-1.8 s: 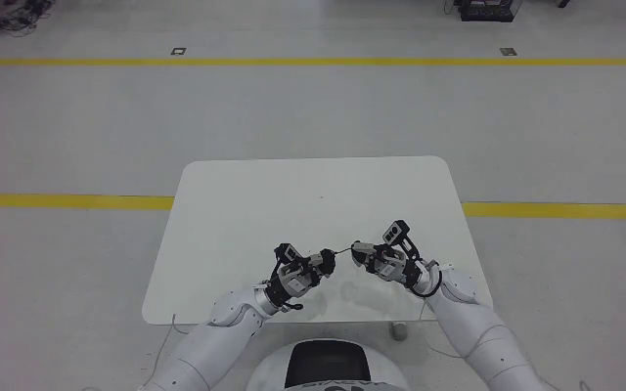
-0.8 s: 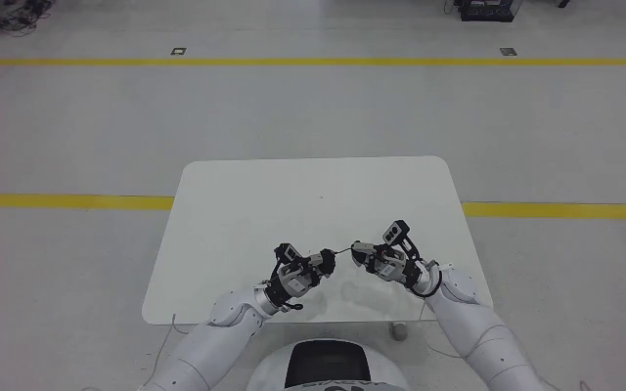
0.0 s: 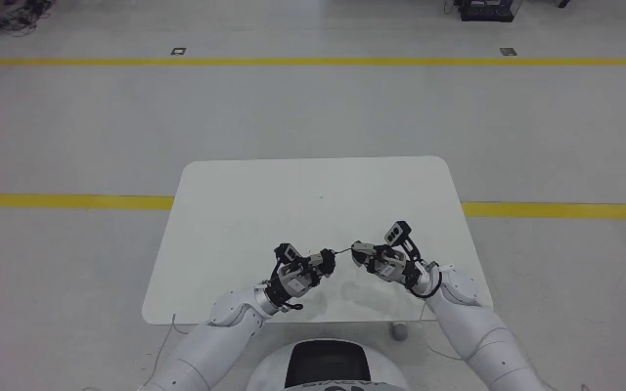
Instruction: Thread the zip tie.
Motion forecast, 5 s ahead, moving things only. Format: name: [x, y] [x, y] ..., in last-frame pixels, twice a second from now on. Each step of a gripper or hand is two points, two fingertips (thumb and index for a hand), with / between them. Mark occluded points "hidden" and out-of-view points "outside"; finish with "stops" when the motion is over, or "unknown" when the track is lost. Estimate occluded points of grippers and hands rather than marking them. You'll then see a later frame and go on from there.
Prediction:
black zip tie: [345, 250] [346, 251] [347, 251] [345, 256] [345, 260] [351, 262] [351, 262] [350, 259] [355, 251] [361, 241] [364, 235]
hand on the left: [331, 255]/[334, 254] [331, 255]/[334, 254] [331, 255]/[334, 254] [331, 255]/[334, 254] [333, 255]/[336, 254] [342, 256]/[345, 255] [344, 254]/[347, 256] [346, 251]/[349, 253] [350, 243]/[353, 245] [354, 232]/[358, 234] [356, 227]/[360, 229]
hand on the right: [353, 245]/[353, 249] [357, 245]/[357, 249] [360, 245]/[361, 249] [370, 239]/[365, 249] [384, 229]/[372, 248] [404, 217]/[386, 245] [409, 215]/[396, 242] [405, 216]/[398, 242] [395, 221]/[391, 244] [388, 222]/[388, 244] [381, 226]/[380, 245]
robot's left gripper: [333, 254]/[333, 254] [333, 254]/[333, 254] [333, 254]/[333, 254] [333, 254]/[333, 254] [333, 254]/[333, 254] [346, 255]/[346, 255] [348, 255]/[347, 255] [345, 255]/[345, 255] [351, 245]/[351, 245] [357, 226]/[357, 226] [357, 227]/[357, 227]
robot's right gripper: [351, 246]/[351, 246] [356, 246]/[356, 246] [360, 245]/[359, 245] [363, 244]/[363, 244] [383, 228]/[365, 251] [410, 215]/[389, 240] [411, 213]/[393, 237] [406, 215]/[400, 235] [400, 219]/[393, 240] [388, 222]/[392, 238] [384, 225]/[382, 244]

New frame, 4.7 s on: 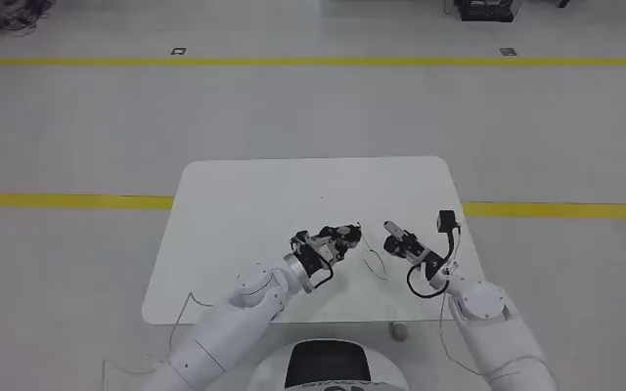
black zip tie: [364, 238] [365, 233] [364, 231] [364, 230] [364, 230] [365, 231] [367, 234] [369, 234] [367, 236] [364, 244] [358, 250]
hand on the right: [385, 223]/[386, 244] [378, 229]/[376, 245] [375, 231]/[373, 242] [373, 234]/[372, 241] [373, 236]/[372, 241] [374, 238]/[373, 241] [375, 240]/[374, 243] [378, 240]/[377, 243] [388, 233]/[388, 245] [400, 225]/[402, 244] [405, 223]/[408, 243]
robot's right gripper: [386, 223]/[388, 240] [379, 228]/[377, 245] [375, 230]/[374, 241] [372, 233]/[372, 241] [371, 238]/[371, 238] [372, 238]/[372, 238] [372, 241]/[372, 241] [375, 240]/[375, 241] [385, 234]/[386, 237] [398, 225]/[400, 243] [407, 222]/[409, 240]

